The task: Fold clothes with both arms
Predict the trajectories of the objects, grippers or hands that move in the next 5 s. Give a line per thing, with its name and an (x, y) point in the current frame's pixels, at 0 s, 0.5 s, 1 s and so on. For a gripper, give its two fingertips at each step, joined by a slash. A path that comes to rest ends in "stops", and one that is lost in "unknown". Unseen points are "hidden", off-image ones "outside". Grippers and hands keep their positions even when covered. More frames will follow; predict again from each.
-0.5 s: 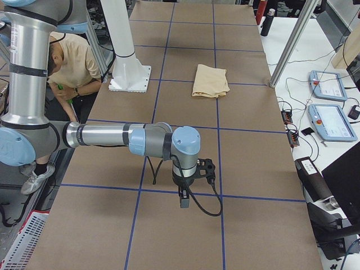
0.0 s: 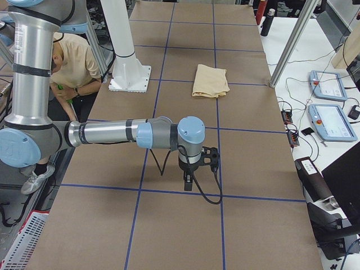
robot's right gripper: (188, 169)/(188, 189) (179, 170)/(179, 189) (176, 170)/(176, 189) (178, 166)/(178, 185) (179, 165)/(178, 183) (179, 165)/(179, 183) (179, 164)/(179, 183) (180, 164)/(179, 182) (180, 163)/(180, 182) (181, 163)/(181, 181) (182, 162)/(183, 180)

